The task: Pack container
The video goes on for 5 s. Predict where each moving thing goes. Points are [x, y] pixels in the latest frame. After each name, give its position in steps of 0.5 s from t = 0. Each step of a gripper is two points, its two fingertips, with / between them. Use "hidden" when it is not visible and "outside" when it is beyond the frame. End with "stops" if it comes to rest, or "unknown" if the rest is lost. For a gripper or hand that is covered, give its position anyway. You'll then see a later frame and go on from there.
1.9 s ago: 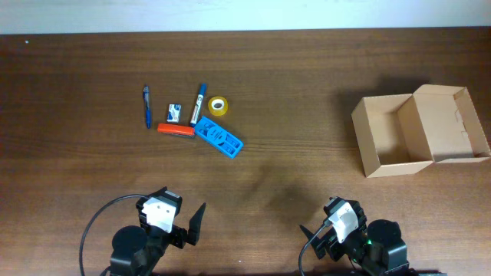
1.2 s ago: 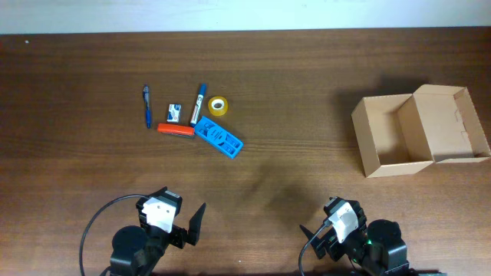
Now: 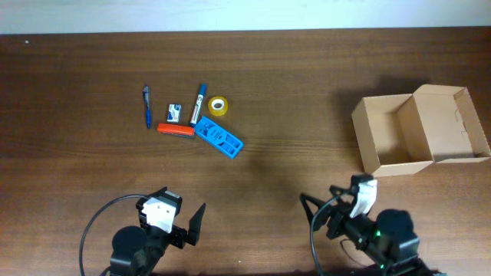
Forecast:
open cardboard box: [420, 131] [420, 131] [420, 131] [424, 140] [371, 123] [316, 128] [278, 131] [285, 129] [273, 131] [264, 133] [265, 134]
blue plastic whiteboard eraser: [219, 137] [219, 137] [219, 137] [219, 137] [219, 137] [219, 137] [219, 137] [219, 137] [212, 137] [206, 135] [205, 135]
robot's right gripper: [303, 196]/[330, 189] [338, 131]/[377, 137] [354, 138]/[389, 144] [370, 142]/[370, 142] [330, 141]/[330, 141] [274, 164]/[274, 164] [272, 182]/[272, 182] [287, 173]/[287, 173] [274, 178]/[274, 178] [266, 185]/[266, 185] [277, 181]/[277, 181]

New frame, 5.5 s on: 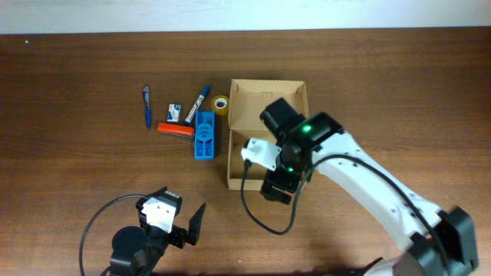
open cardboard box: [268, 134] [268, 135] [268, 136] [272, 136] [277, 136] [282, 136] stops
robot's right gripper: [268, 199]/[279, 164] [285, 154]/[320, 148] [306, 163]/[308, 163] [318, 164]/[318, 164] [302, 159]/[339, 159] [322, 161]/[367, 158] [352, 237]/[396, 227] [342, 247]/[384, 240] [347, 244]/[389, 231] [352, 236]/[396, 225] [353, 236]/[396, 225]

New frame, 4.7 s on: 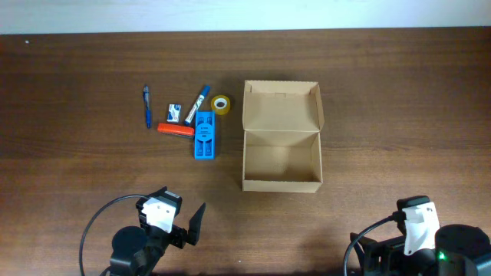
robot's left gripper: [168, 190]/[204, 205] [168, 190]/[204, 205] [168, 190]/[204, 205] [168, 190]/[204, 205] [166, 187]/[202, 199] [167, 159]/[204, 166] [181, 137]/[216, 144] [189, 146]/[221, 153] [189, 144]/[220, 148] [195, 144]/[224, 148] [194, 147]/[221, 148]

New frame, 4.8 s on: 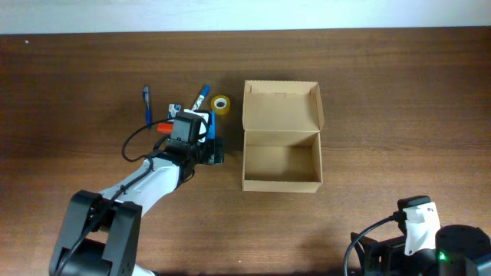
blue plastic whiteboard eraser: [205, 135] [205, 135] [205, 135] [204, 130] [204, 124] [202, 109] [272, 135] [288, 161] [285, 163] [283, 164] [281, 164]
robot's left gripper: [193, 144]/[222, 146] [197, 147]/[218, 146] [196, 149]/[217, 149] [194, 150]/[212, 150] [193, 149]/[211, 150] [189, 129]/[208, 131] [244, 141]/[257, 158] [266, 157]/[268, 176] [264, 157]/[265, 176] [262, 157]/[263, 176] [260, 158]/[261, 177]

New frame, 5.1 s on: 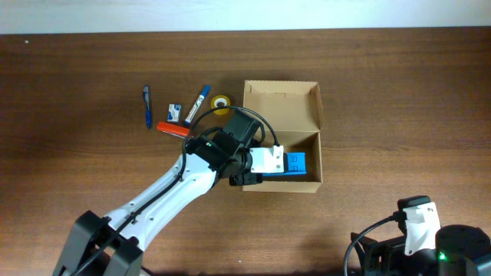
blue plastic whiteboard eraser: [280, 164] [280, 164] [269, 171] [270, 173] stops
robot's left gripper: [259, 158]/[260, 177] [259, 158]/[260, 177] [258, 157]/[260, 179] [258, 152]/[260, 184] [263, 149]/[263, 149] [183, 90]/[187, 92] [170, 108]/[174, 109] [163, 102]/[182, 102] [166, 110]/[188, 111] [167, 116]/[186, 117] [172, 116]/[181, 117]

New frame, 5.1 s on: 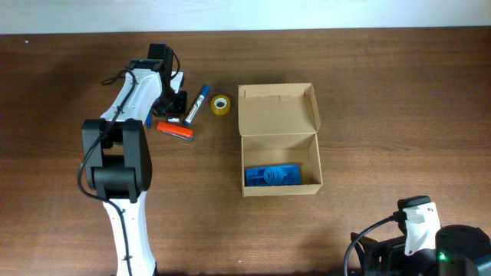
small blue and white box: [174, 113] [193, 82] hidden hidden hidden hidden [309, 170] [309, 173] stops
robot's left gripper: [173, 116]/[180, 117] [194, 83]/[202, 85] [274, 117]/[280, 123] [276, 139]/[281, 147] [300, 149]/[306, 155] [307, 160]/[316, 161] [307, 170]/[315, 169] [304, 172]/[322, 170] [234, 130]/[254, 131] [175, 130]/[193, 113] [179, 143]/[192, 127]

